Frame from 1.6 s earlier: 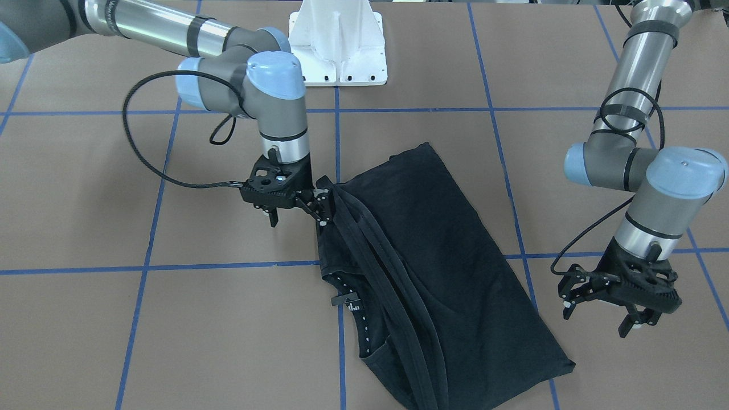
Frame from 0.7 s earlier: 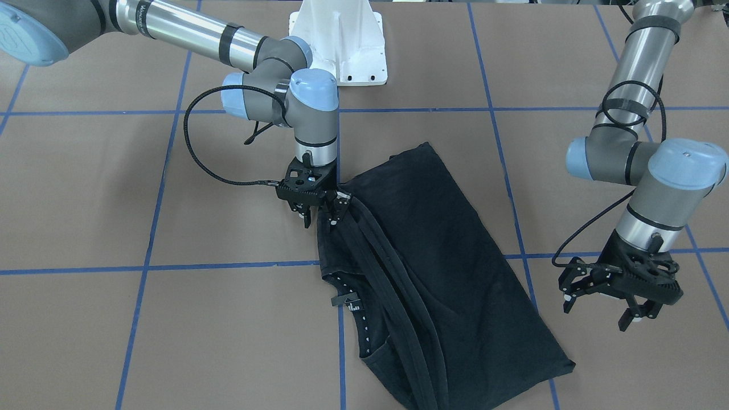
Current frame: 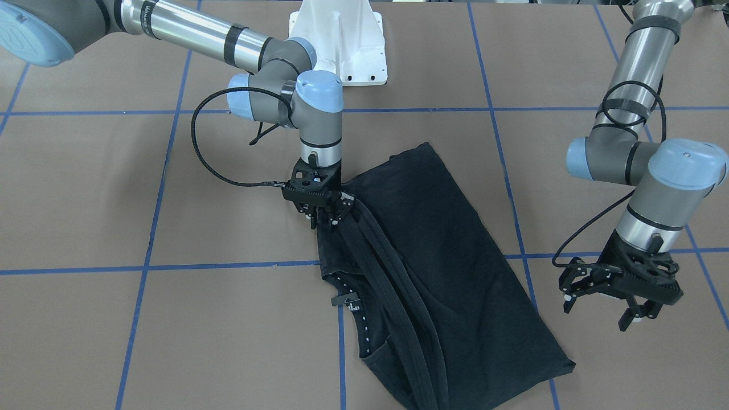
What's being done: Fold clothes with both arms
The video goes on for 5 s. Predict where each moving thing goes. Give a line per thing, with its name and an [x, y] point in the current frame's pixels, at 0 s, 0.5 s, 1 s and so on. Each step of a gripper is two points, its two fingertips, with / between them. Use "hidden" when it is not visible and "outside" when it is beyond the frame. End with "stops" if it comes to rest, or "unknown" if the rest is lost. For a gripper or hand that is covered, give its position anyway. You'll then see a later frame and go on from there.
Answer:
black garment: [432, 286] [432, 286] [425, 280] [405, 262] [385, 245] [382, 242] stops
robot's right gripper: [329, 230]/[314, 227] [331, 230]/[317, 227] [324, 228]/[323, 228] [306, 202]/[306, 202] [308, 149]/[307, 149] [312, 142]/[305, 141] [323, 159]/[288, 156] [369, 194]/[330, 188] [371, 184]/[335, 177] [362, 172]/[328, 164] [347, 172]/[315, 163]

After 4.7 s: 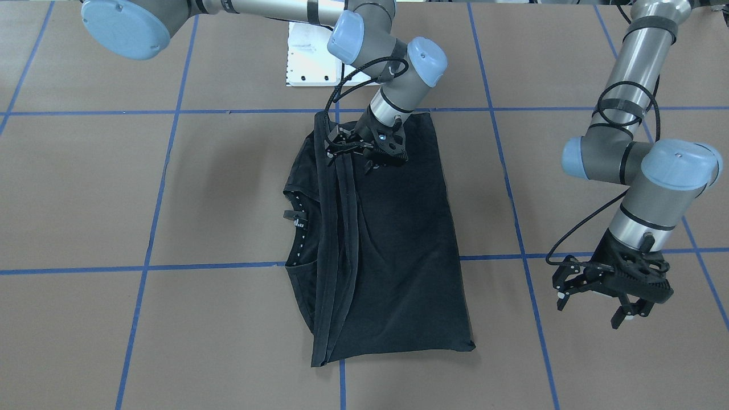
robot's right gripper: [358, 171]/[324, 163] [339, 173]/[307, 165] [291, 171]/[256, 163] [266, 164]/[228, 157] [311, 184]/[269, 182] [358, 246]/[314, 248] [361, 277]/[323, 281] [352, 281]/[329, 283] [344, 281]/[334, 282] [334, 276]/[333, 276] [297, 268]/[297, 268]

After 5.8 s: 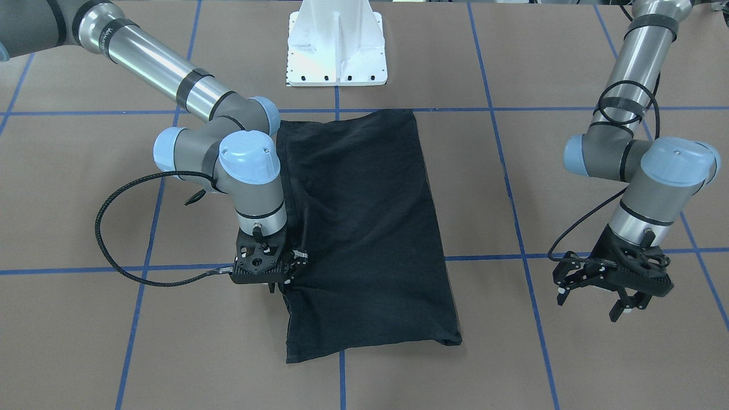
robot's left gripper: [609, 319]/[560, 303] [584, 305]/[537, 288] [522, 238]/[481, 223] [461, 164]/[426, 152] [436, 129]/[404, 124] [426, 121]/[403, 119] [421, 115]/[399, 113] [418, 114]/[397, 112] [411, 115]/[392, 113] [402, 117]/[400, 117] [410, 121]/[409, 121]
robot's right gripper: [284, 291]/[275, 291] [297, 279]/[252, 281] [261, 216]/[215, 220] [247, 167]/[204, 170] [241, 143]/[199, 146] [242, 141]/[199, 143] [242, 140]/[200, 143] [243, 140]/[201, 143] [243, 140]/[201, 143] stops

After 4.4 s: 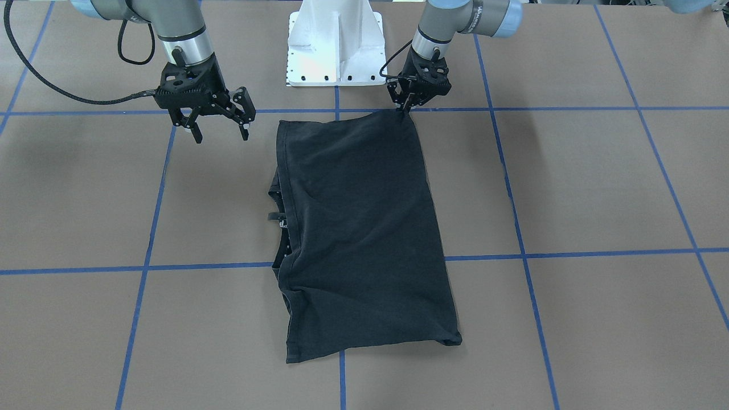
robot's right gripper: [245, 139]/[202, 142] [246, 138]/[204, 142] [269, 131]/[231, 131] [298, 141]/[262, 140] [302, 155]/[270, 154] [295, 169]/[268, 168] [293, 176]/[270, 175] [293, 182]/[271, 181] [293, 183]/[278, 182] stops

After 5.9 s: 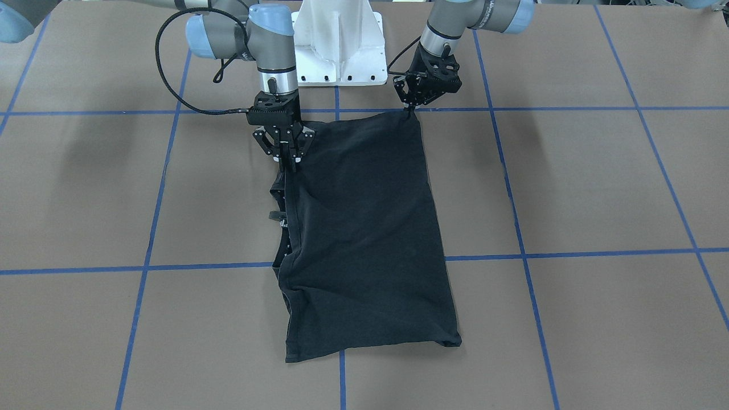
black garment: [362, 238] [362, 238] [362, 238] [362, 238] [362, 238] [359, 227] [356, 215] [352, 202] [353, 214] [353, 229] [354, 237]
robot's left gripper: [407, 116]/[406, 116] [407, 116]/[406, 116] [406, 116]/[405, 116] [406, 116]/[405, 116] [404, 115]/[403, 115] [398, 89]/[397, 89] [402, 51]/[401, 51] [411, 80]/[410, 80] [415, 127]/[414, 127] [428, 177]/[426, 177] [433, 231]/[432, 231]
robot's right gripper: [295, 172]/[283, 172] [293, 172]/[281, 172] [289, 174]/[275, 173] [287, 173]/[276, 173] [282, 173]/[281, 173] [277, 158]/[276, 158] [272, 126]/[270, 126] [272, 133]/[271, 133] [277, 163]/[276, 163] [276, 192]/[275, 192] [280, 218]/[279, 218]

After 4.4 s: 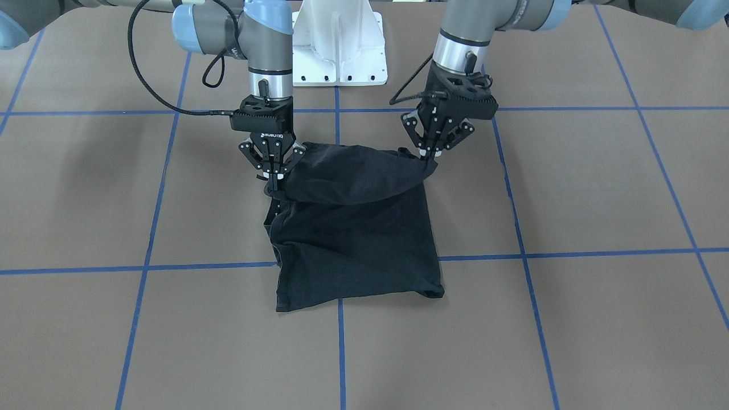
black garment: [353, 227] [354, 235] [354, 244] [354, 248] stops
robot's left gripper: [424, 164]/[423, 164] [433, 219]/[431, 219] [431, 268]/[429, 268] [447, 284]/[431, 283] [531, 268]/[482, 254] [546, 262]/[496, 247] [547, 261]/[497, 246] [546, 261]/[496, 246] [546, 261]/[496, 246] [551, 255]/[501, 242] [552, 252]/[503, 238]
robot's right gripper: [275, 186]/[274, 186] [280, 213]/[279, 213] [280, 235]/[278, 235] [290, 252]/[273, 249] [329, 222]/[285, 217] [352, 197]/[311, 197] [361, 207]/[329, 209] [340, 215]/[322, 219] [315, 250]/[301, 253] [294, 319]/[279, 323] [317, 301]/[287, 311]

